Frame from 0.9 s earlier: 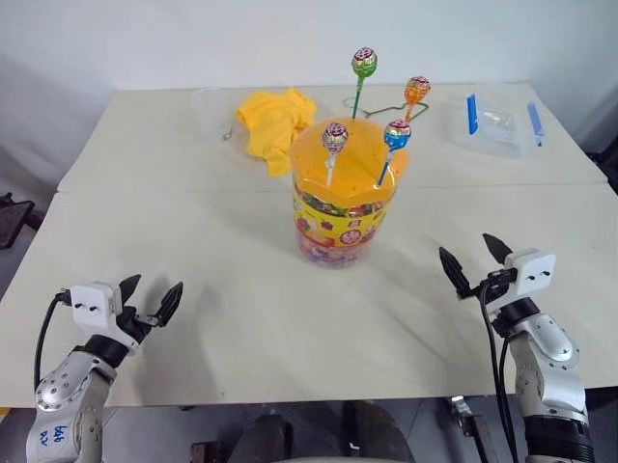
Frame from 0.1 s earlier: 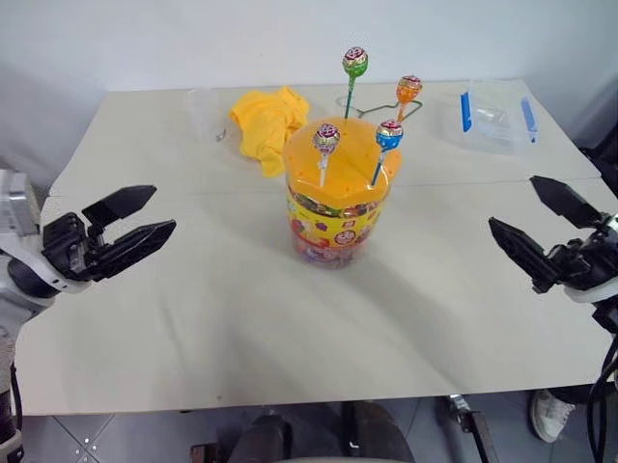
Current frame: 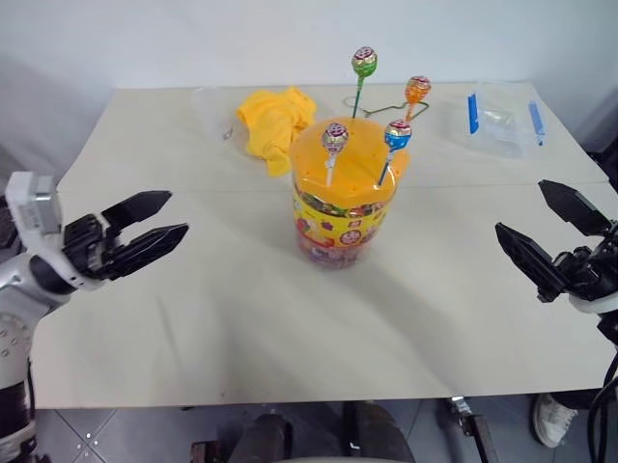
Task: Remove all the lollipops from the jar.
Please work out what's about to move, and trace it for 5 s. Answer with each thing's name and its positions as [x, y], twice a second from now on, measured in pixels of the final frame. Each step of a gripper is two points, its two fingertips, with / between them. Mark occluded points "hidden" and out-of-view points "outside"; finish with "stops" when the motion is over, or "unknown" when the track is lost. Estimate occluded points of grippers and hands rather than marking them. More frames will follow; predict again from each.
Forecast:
white lollipop: [329, 149] [329, 149] [346, 155] [267, 55] [155, 256] [139, 307] stops
blue lollipop: [390, 147] [390, 147] [390, 147] [390, 147] [390, 147] [390, 147] [390, 147] [390, 147] [437, 113] [512, 218] [529, 278]
orange lollipop: [410, 99] [410, 99] [416, 99] [393, 100] [393, 100] [388, 101] stops
green lollipop: [358, 75] [358, 75] [364, 76] [339, 78] stops
left gripper: [172, 193]/[188, 226] [321, 149]/[324, 197] [342, 160]/[348, 175] [270, 61]/[275, 65] [157, 254]/[162, 258] [110, 298]/[131, 307] [140, 211]/[159, 246] [173, 198]/[186, 243] [185, 197]/[194, 245] [213, 223]/[214, 280] [226, 228]/[227, 288]
right gripper: [496, 224]/[539, 181] [491, 261]/[527, 184] [488, 266]/[527, 189] [474, 250]/[511, 175] [451, 267]/[471, 193] [455, 262]/[474, 200] [444, 227]/[467, 169] [372, 189]/[393, 147] [406, 123]/[415, 109] [496, 221]/[504, 215] [510, 277]/[532, 263]

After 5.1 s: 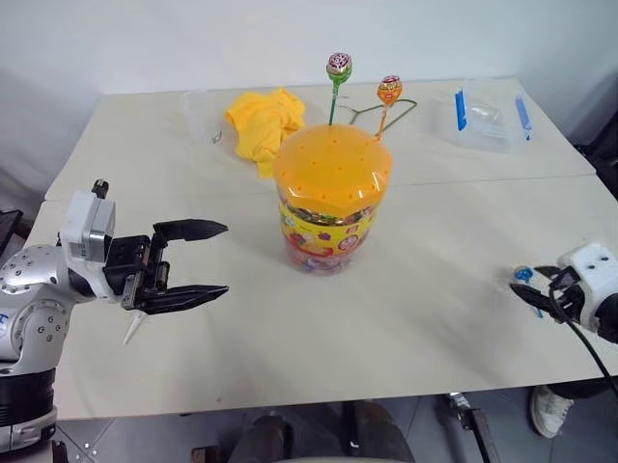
blue lollipop: [529, 287] [529, 287] [529, 287] [529, 286] [528, 283] [549, 262] [547, 255] hidden [547, 255] stops
orange lollipop: [387, 101] [387, 101] [392, 100] [448, 115] [519, 271] [521, 267] [521, 267] hidden [521, 267] stops
green lollipop: [339, 78] [339, 78] [339, 78] [339, 78] [339, 78] [339, 78] [339, 78] [346, 76] [459, 43] [524, 169] [534, 257]
left gripper: [228, 228]/[229, 287] [172, 198]/[186, 240] [172, 191]/[188, 234] [193, 200]/[207, 253] [227, 239]/[230, 298] [221, 220]/[230, 276] [158, 174]/[179, 215] [164, 187]/[184, 228] [204, 214]/[216, 266] [224, 227]/[230, 284] [228, 228]/[233, 284]
right gripper: [509, 285]/[534, 268] [424, 150]/[448, 123] [373, 124]/[385, 112] [434, 128]/[442, 123] [516, 277]/[523, 272] [500, 267]/[525, 245] [375, 126]/[392, 96] [334, 105]/[342, 94] [443, 69]/[450, 62] [515, 185]/[523, 179] [528, 270]/[537, 264]

